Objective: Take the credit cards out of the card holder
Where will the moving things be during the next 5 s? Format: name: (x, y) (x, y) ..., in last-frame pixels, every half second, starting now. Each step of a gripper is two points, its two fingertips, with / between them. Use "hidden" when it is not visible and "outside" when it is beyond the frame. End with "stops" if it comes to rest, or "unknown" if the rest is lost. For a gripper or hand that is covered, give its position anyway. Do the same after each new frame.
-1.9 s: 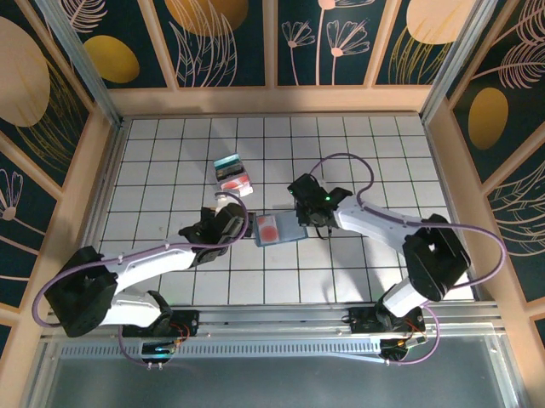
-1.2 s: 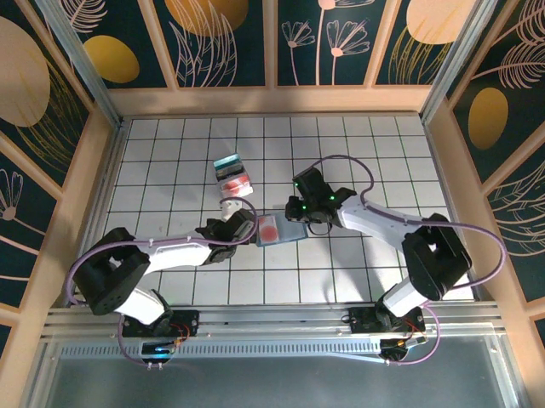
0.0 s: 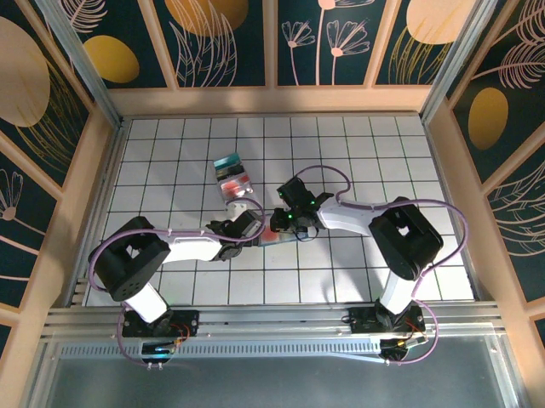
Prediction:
robot's right gripper: (273, 227)/(278, 227) (273, 229)/(278, 229) (272, 228)/(276, 228) (271, 228)/(275, 228) (270, 224)/(272, 225) (271, 222)/(271, 222) (272, 220)/(273, 220) (272, 219)/(274, 220) (272, 219)/(274, 219) (279, 218)/(280, 218) (283, 218)/(283, 218)

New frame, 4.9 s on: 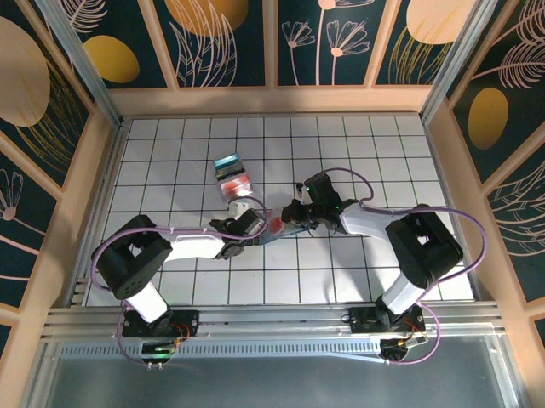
red and white credit card: (275, 221) (278, 223) (278, 223) (277, 222) (279, 221) (281, 221) (288, 218) (293, 213) (298, 203) (294, 194) (285, 186)
robot's left gripper: (224, 224)/(253, 225) (227, 215)/(257, 216) (232, 216)/(261, 220) (234, 215)/(263, 218) (234, 215)/(263, 218) (233, 215)/(262, 218) (233, 214)/(262, 217) (231, 210)/(259, 214) (229, 193)/(261, 195) (238, 185)/(266, 185) (260, 184)/(281, 187)
robot's right gripper: (281, 217)/(281, 217) (284, 220)/(284, 220) (283, 221)/(284, 221) (279, 218)/(282, 218) (280, 219)/(280, 219) (285, 219)/(285, 219) (290, 217)/(290, 217) (295, 211)/(295, 211) (302, 203)/(302, 203) (298, 192)/(298, 192) (289, 185)/(290, 185)

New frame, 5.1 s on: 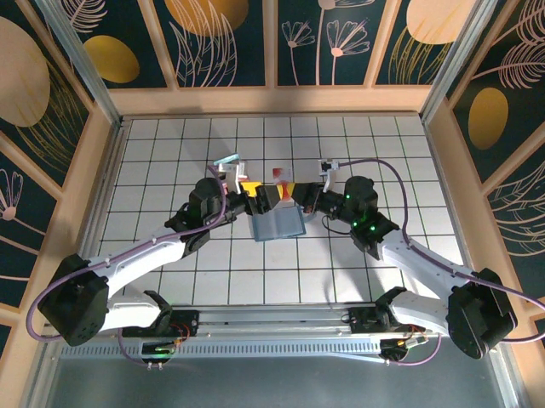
red and white credit card: (284, 184) (280, 183) (277, 183) (274, 183) (247, 181) (233, 184) stops
robot's left gripper: (262, 183)/(281, 185) (271, 181)/(279, 182) (275, 181)/(276, 181) (273, 180)/(273, 180) (254, 174)/(254, 174) (235, 168)/(235, 168) (234, 173)/(234, 173) (235, 178)/(235, 178) (235, 178)/(235, 178) stops
robot's right gripper: (289, 185)/(289, 185) (287, 182)/(287, 182) (283, 183)/(283, 183) (283, 189)/(291, 187) (289, 186)/(308, 185) (303, 183)/(325, 185) (306, 183)/(329, 185) stops

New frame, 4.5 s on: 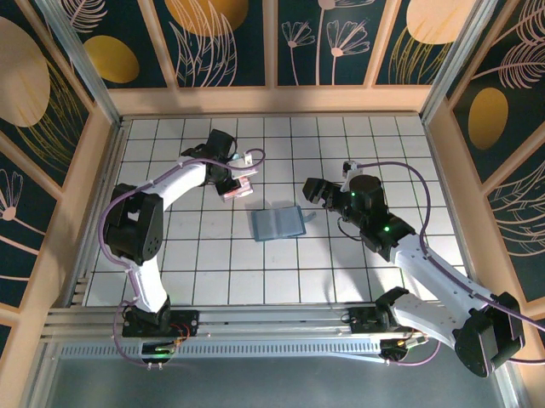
robot's left gripper: (235, 180)/(235, 180) (232, 178)/(234, 182) (231, 170)/(233, 174) (217, 151)/(233, 170) (174, 159)/(208, 168) (140, 194)/(173, 184) (108, 203)/(135, 183) (115, 196)/(141, 177) (127, 189)/(156, 176) (139, 185)/(168, 178) (151, 184)/(181, 182)
robot's right gripper: (307, 182)/(329, 185) (307, 182)/(329, 186) (307, 182)/(329, 186) (311, 181)/(335, 185) (335, 178)/(364, 186) (357, 185)/(389, 192) (377, 178)/(409, 188) (387, 178)/(418, 189) stops

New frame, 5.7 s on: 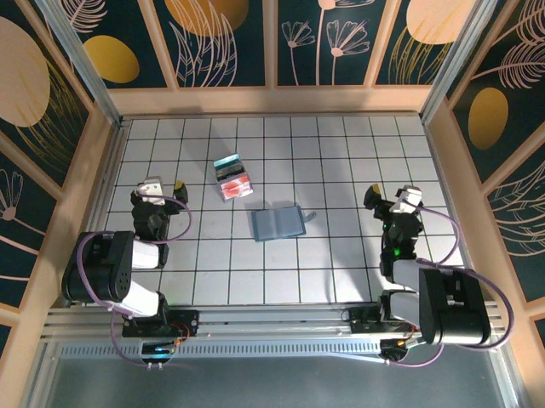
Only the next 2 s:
robot's right gripper: (378, 185)/(409, 191) (378, 187)/(408, 192) (368, 185)/(397, 185) (361, 187)/(390, 183) (361, 187)/(389, 183)

